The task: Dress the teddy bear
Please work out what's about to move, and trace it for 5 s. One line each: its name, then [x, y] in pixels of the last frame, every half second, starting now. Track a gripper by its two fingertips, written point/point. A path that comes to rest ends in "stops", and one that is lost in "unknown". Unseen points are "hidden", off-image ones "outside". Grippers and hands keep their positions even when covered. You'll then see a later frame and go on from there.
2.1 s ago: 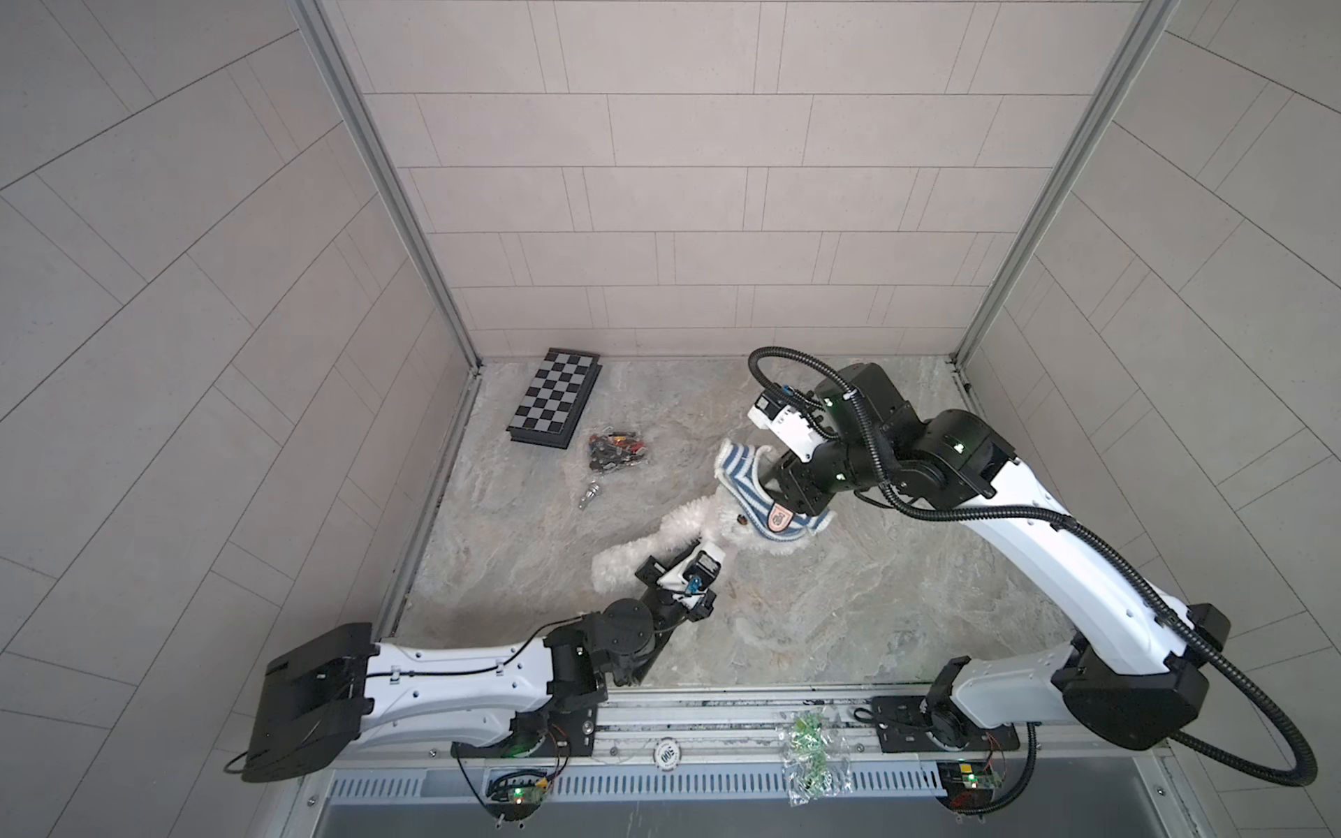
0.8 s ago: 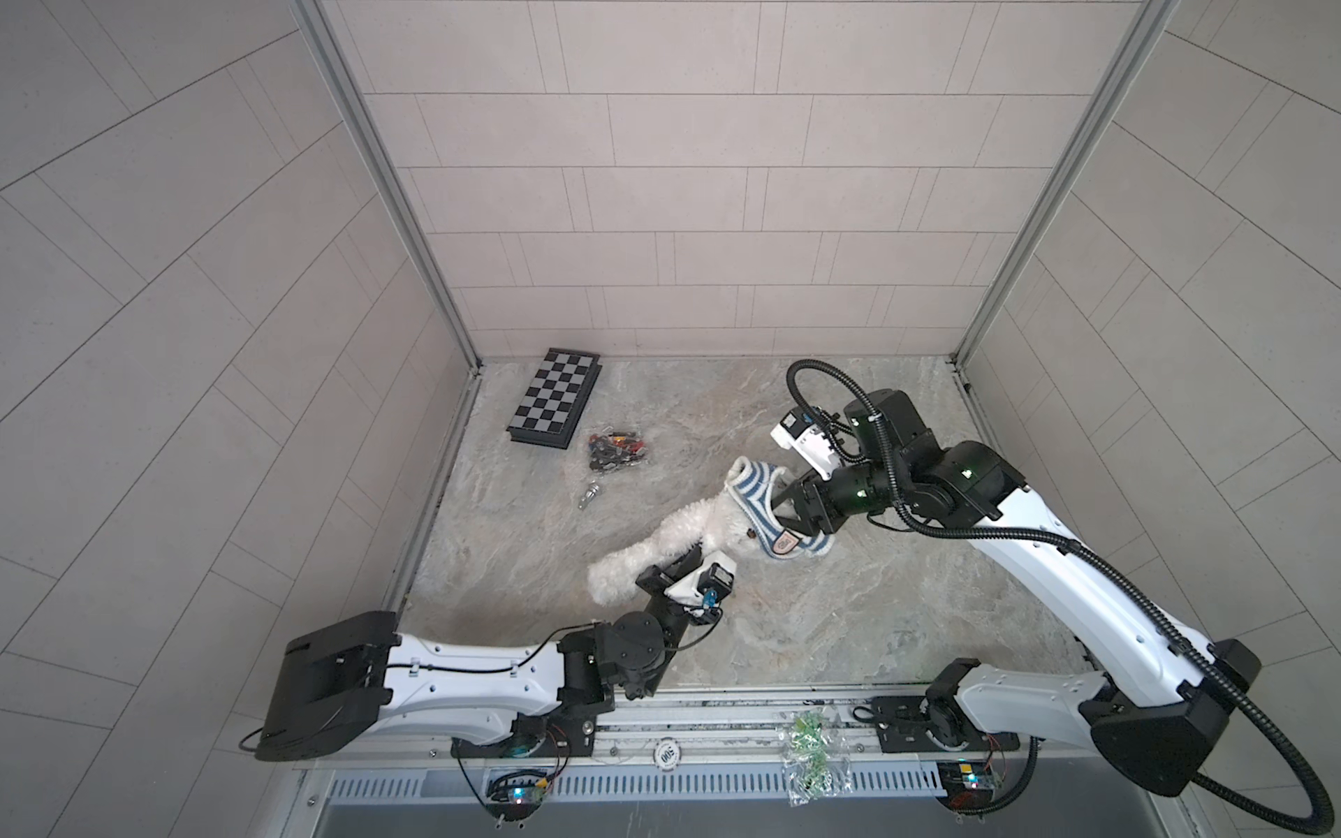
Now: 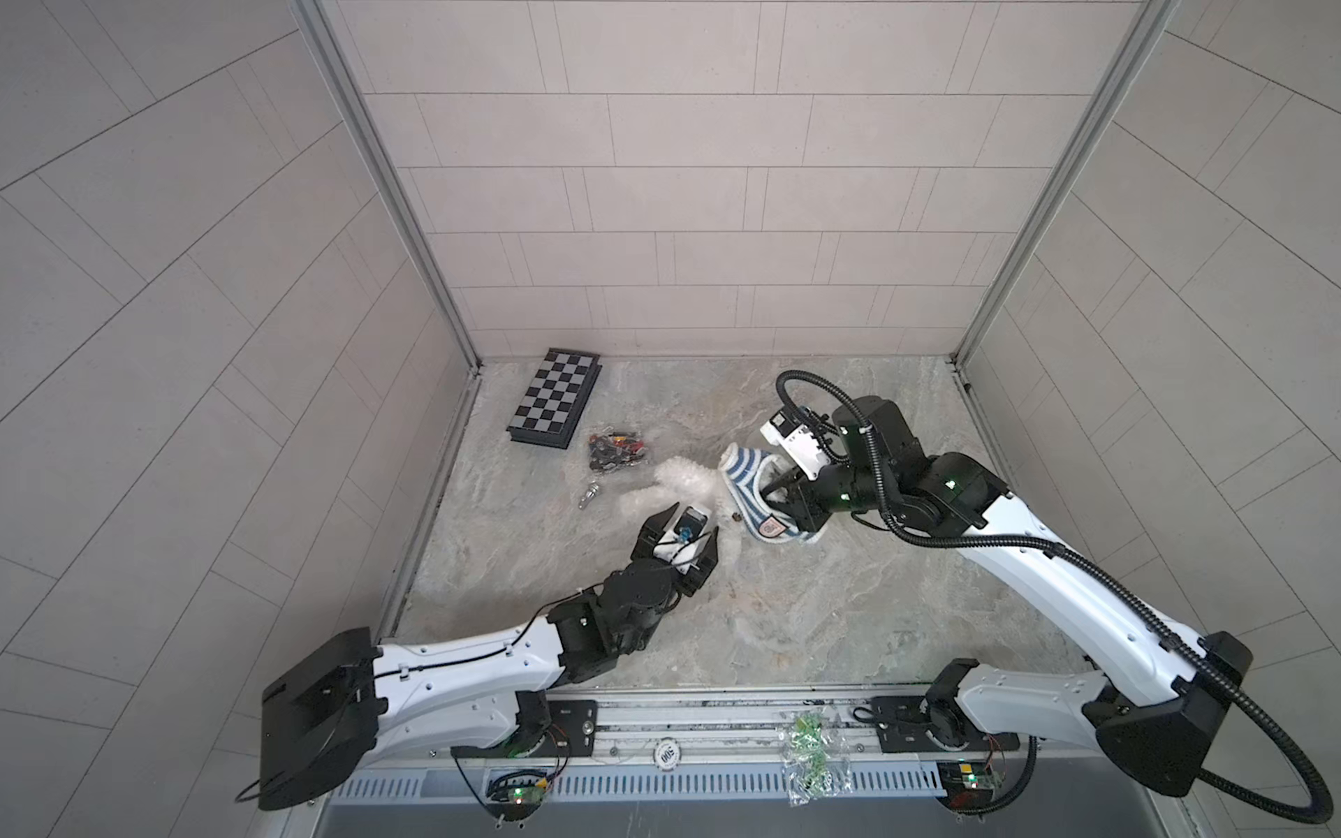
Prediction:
white teddy bear: [710, 497] [709, 494] [704, 502] [706, 508] [709, 515] [705, 504] [696, 483] [690, 465] [693, 462] [694, 460] [705, 462]
blue and white striped sweater: [763, 494] [749, 495] [739, 507] [735, 513] [732, 518] [729, 506] [728, 485] [726, 467] [723, 467] [725, 466] [738, 473]
left gripper: [679, 503]/[714, 526] [677, 508]/[703, 521] [693, 504]/[702, 515] [701, 494]/[702, 508] [695, 494]/[694, 502] [695, 507]/[700, 515] [705, 524]/[717, 533] [715, 534]/[733, 542] [727, 515]/[738, 521] [738, 516]/[744, 520] [751, 528]/[756, 532]
right gripper: [761, 490]/[769, 501] [753, 495]/[758, 505] [746, 512]/[751, 520] [743, 521]/[747, 527] [744, 525]/[748, 531] [745, 512]/[750, 520] [745, 490]/[749, 499] [743, 473]/[747, 483] [737, 477]/[741, 486] [738, 477]/[742, 485] [749, 481]/[753, 489]

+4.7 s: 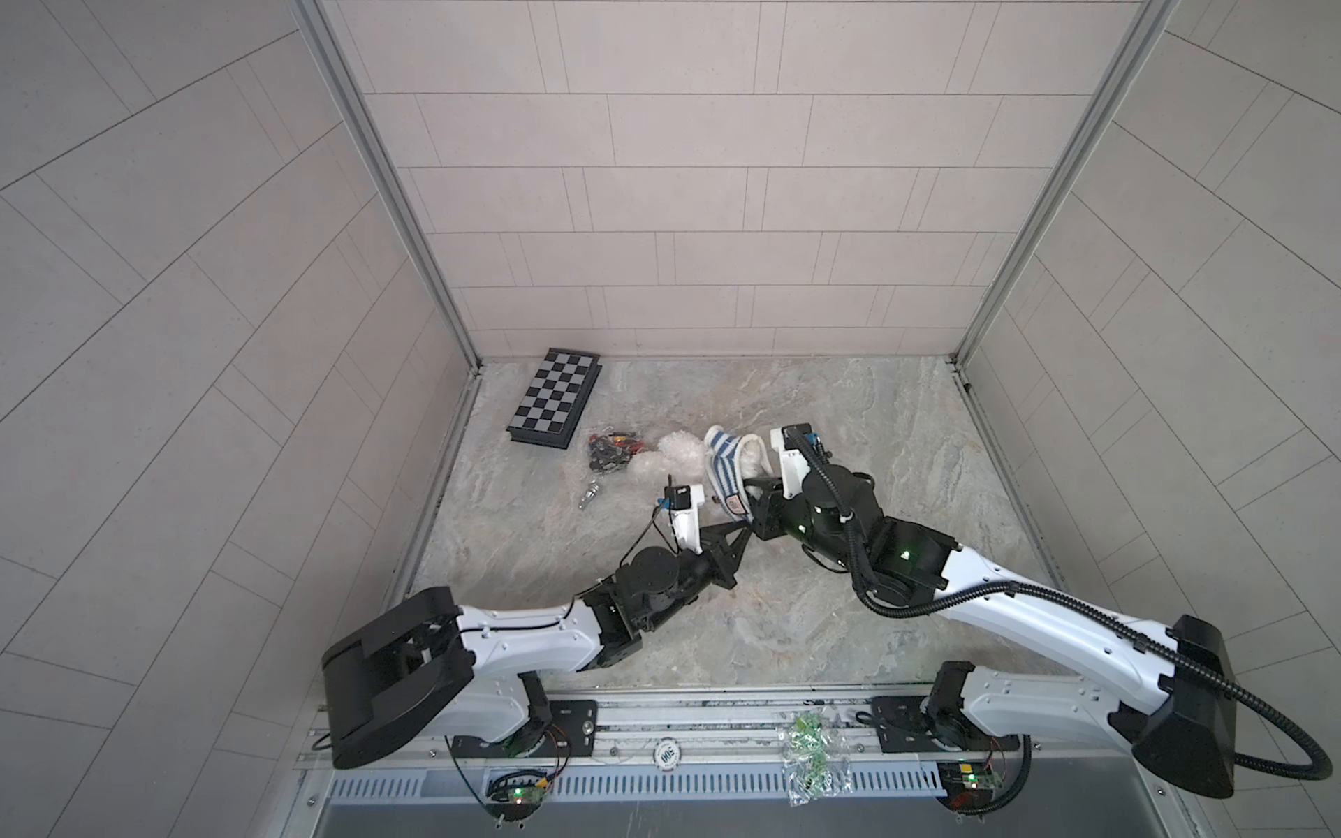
white teddy bear: [700, 463] [708, 461] [708, 463] [708, 464] [709, 473] [712, 511] [712, 517] [712, 521] [715, 526] [716, 520] [703, 472]
blue and white striped sweater: [729, 469] [744, 476] [740, 480] [740, 484] [741, 494] [744, 520] [740, 526] [738, 526] [736, 531] [734, 527] [735, 479]
left gripper: [746, 522]/[752, 526] [754, 532]/[758, 536] [744, 526]/[750, 530] [721, 522]/[726, 527] [701, 521]/[707, 525] [691, 520]/[704, 524] [700, 515]/[708, 526] [700, 510]/[705, 523] [694, 516]/[698, 525] [686, 522]/[691, 527] [677, 514]/[691, 520]
right gripper: [742, 480]/[746, 488] [754, 482]/[758, 490] [748, 484]/[750, 492] [750, 486]/[752, 493] [753, 493]/[756, 500] [756, 517]/[761, 524] [752, 530]/[756, 536] [752, 532]/[756, 538] [759, 536]/[763, 542] [766, 531]/[770, 538] [763, 485]/[765, 491]

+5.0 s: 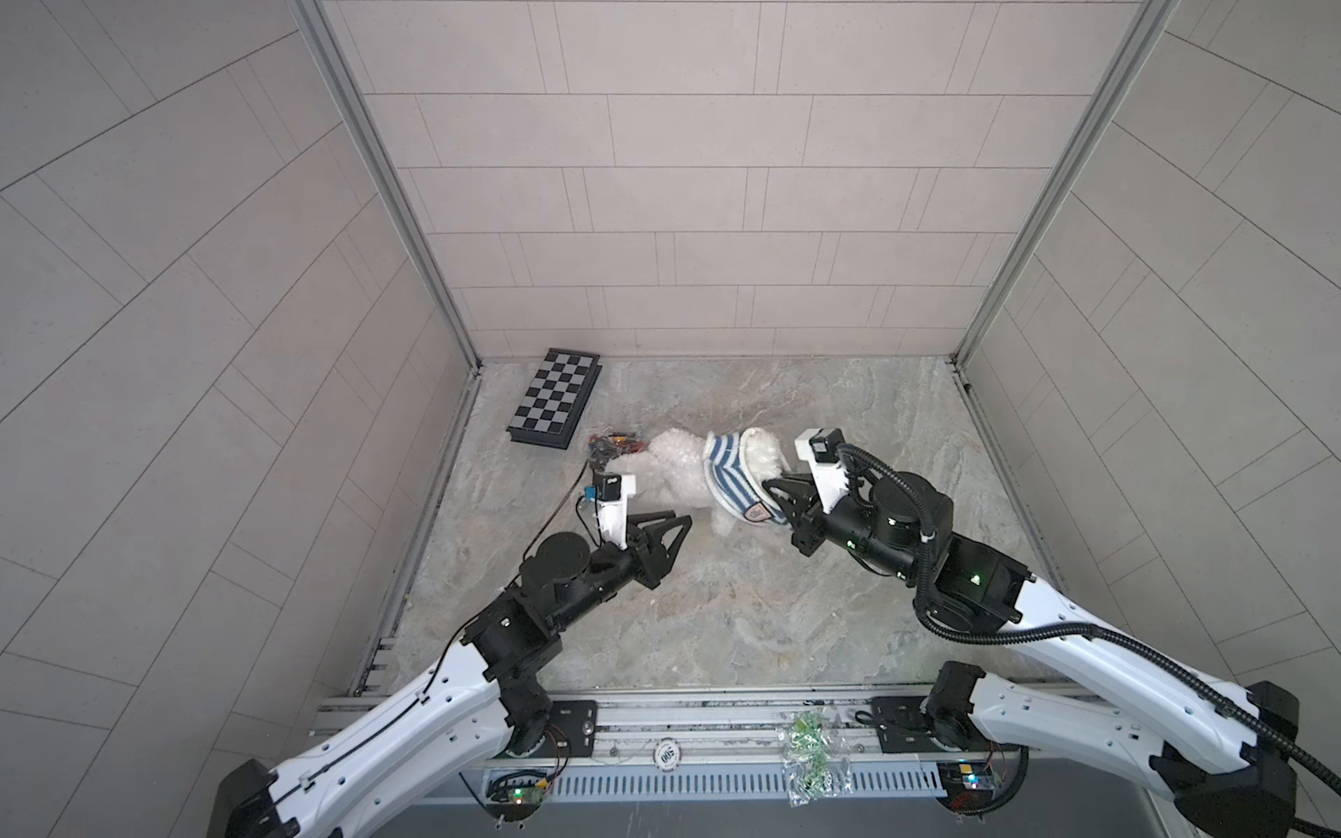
white teddy bear: [702, 469] [696, 464] [698, 451] [698, 446] [702, 442] [699, 445] [701, 450] [705, 472] [708, 489] [712, 507] [711, 527]
blue and white striped sweater: [735, 476] [727, 477] [725, 468] [725, 465] [729, 461] [729, 465] [730, 470] [726, 492] [728, 505] [731, 518] [726, 536]
left gripper: [677, 513]/[691, 520] [719, 529]/[738, 540] [730, 518]/[745, 527] [740, 517]/[748, 523] [742, 513]/[748, 517] [717, 503]/[722, 507] [703, 500]/[707, 505] [708, 518]/[713, 522] [709, 513]/[713, 517] [710, 508]/[714, 512] [694, 505]/[696, 509]
right gripper: [763, 482]/[765, 488] [742, 481]/[746, 488] [742, 472]/[744, 478] [742, 469]/[746, 478] [746, 468]/[748, 476] [751, 475]/[753, 482] [754, 479]/[756, 485] [742, 488]/[745, 496] [745, 504]/[747, 511] [748, 520]/[750, 526] [741, 554]/[745, 561]

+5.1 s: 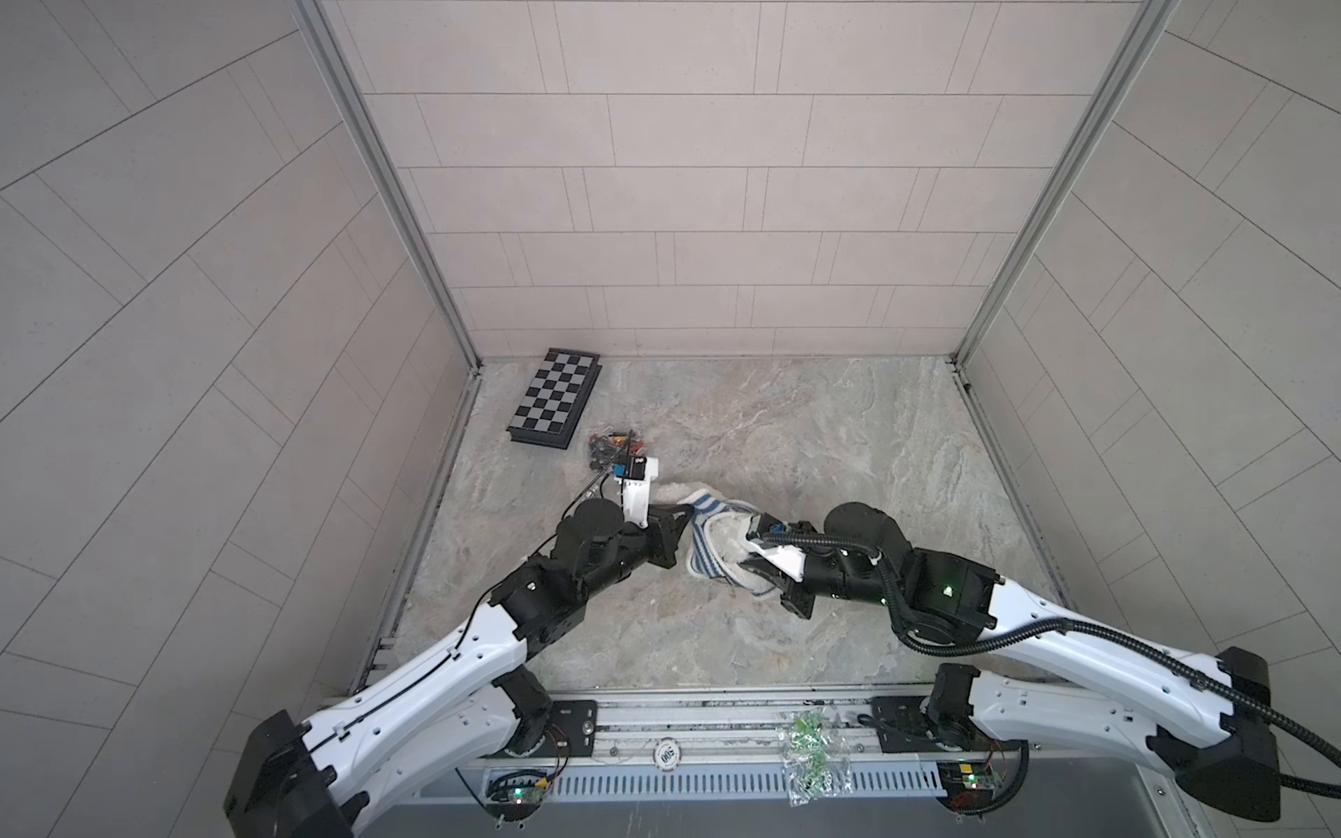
white teddy bear: [710, 530] [712, 543] [711, 542] [708, 527] [703, 511] [686, 488] [679, 480] [679, 478] stops
blue and white striped sweater: [725, 538] [731, 551] [730, 551] [727, 534] [723, 517] [711, 502] [708, 499] [710, 497] [710, 495] [709, 489] [700, 486]
left gripper: [691, 505]/[694, 509] [704, 511]/[706, 517] [703, 518]/[708, 523] [686, 525]/[701, 535] [675, 530]/[698, 544] [688, 532]/[711, 541] [699, 534]/[714, 541] [707, 534]/[716, 541] [710, 533]/[717, 537] [704, 527]/[710, 530] [683, 521]/[690, 523]
right gripper: [740, 559]/[744, 566] [735, 574]/[740, 582] [733, 570]/[737, 579] [739, 540]/[743, 548] [741, 512]/[745, 520] [728, 497]/[731, 503] [723, 494]/[726, 500] [726, 493]/[728, 499] stops

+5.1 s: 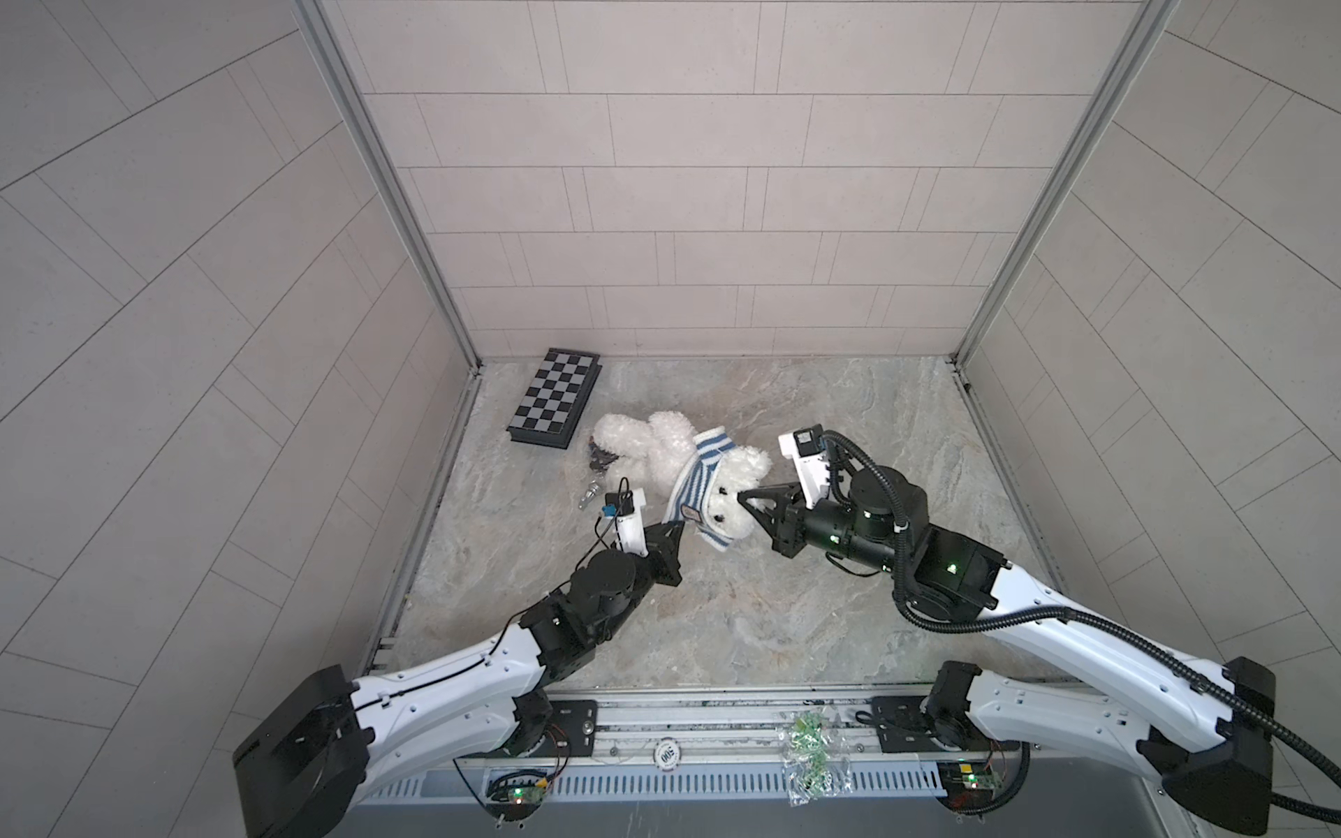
white teddy bear: [679, 467] [689, 474] [710, 499] [709, 528] [709, 537] [711, 540] stops
blue and white striped sweater: [698, 486] [686, 488] [703, 511] [700, 544] [699, 550] [701, 550] [702, 549] [702, 549] [705, 551] [711, 560] [712, 561]
left gripper: [679, 520]/[685, 522] [656, 521]/[664, 522] [663, 530]/[676, 533] [666, 524]/[679, 526] [677, 526]/[690, 529] [691, 530]/[704, 535] [704, 534]/[714, 541] [701, 535]/[707, 541] [704, 538]/[708, 543] [723, 547]/[727, 553] [713, 546]/[717, 552]
right gripper: [738, 492]/[740, 499] [749, 482]/[751, 489] [749, 498]/[751, 504] [745, 540]/[748, 544] [746, 551]/[750, 555] [750, 553]/[752, 557] [752, 555]/[754, 559] [753, 557]/[755, 561] [755, 556]/[757, 560] stops

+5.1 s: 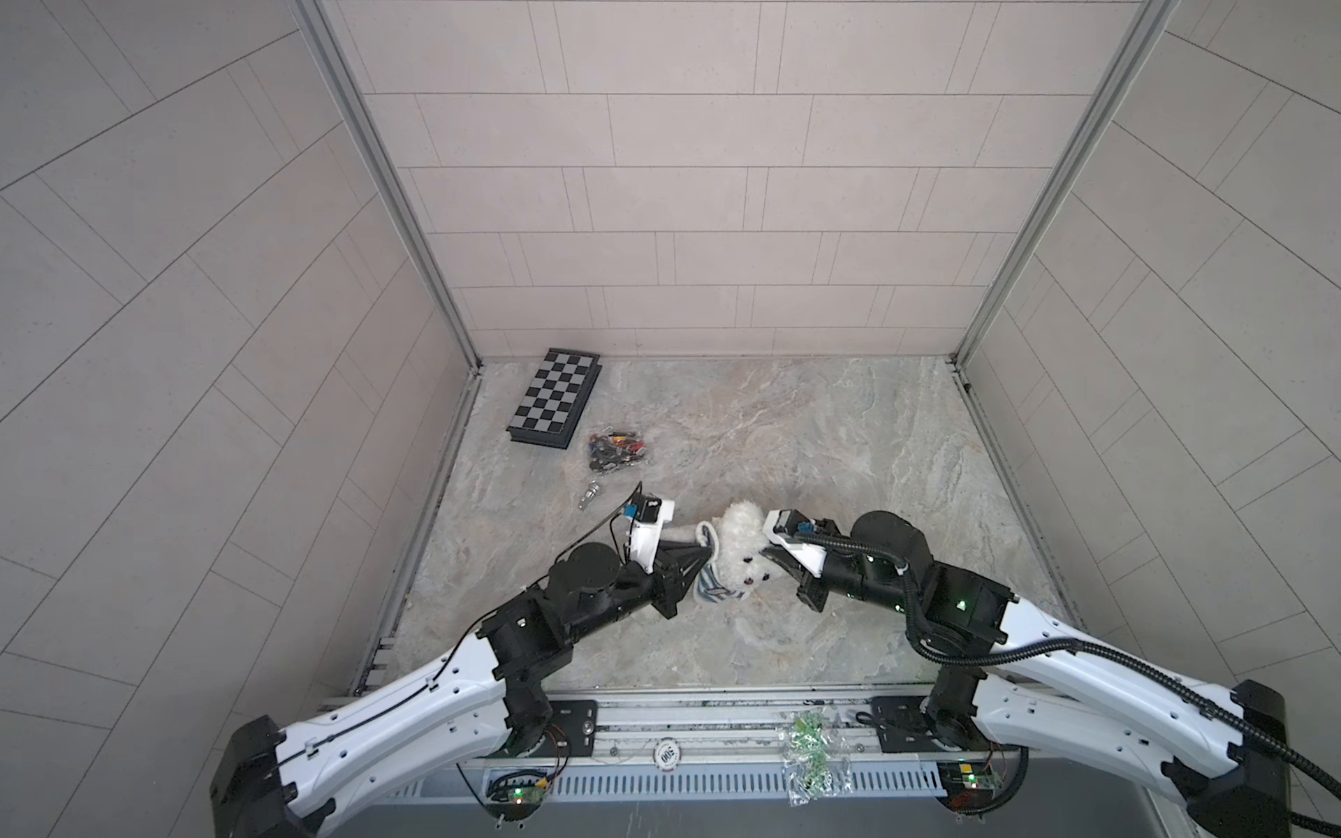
left gripper: [708, 545]/[712, 551] [696, 553]/[702, 560] [689, 564]/[696, 570] [710, 560]/[716, 566] [742, 554]/[746, 560] [723, 557]/[728, 563] [688, 566]/[693, 573] [694, 548]/[698, 554] [702, 536]/[706, 544] [705, 526]/[709, 534] [693, 518]/[697, 527]

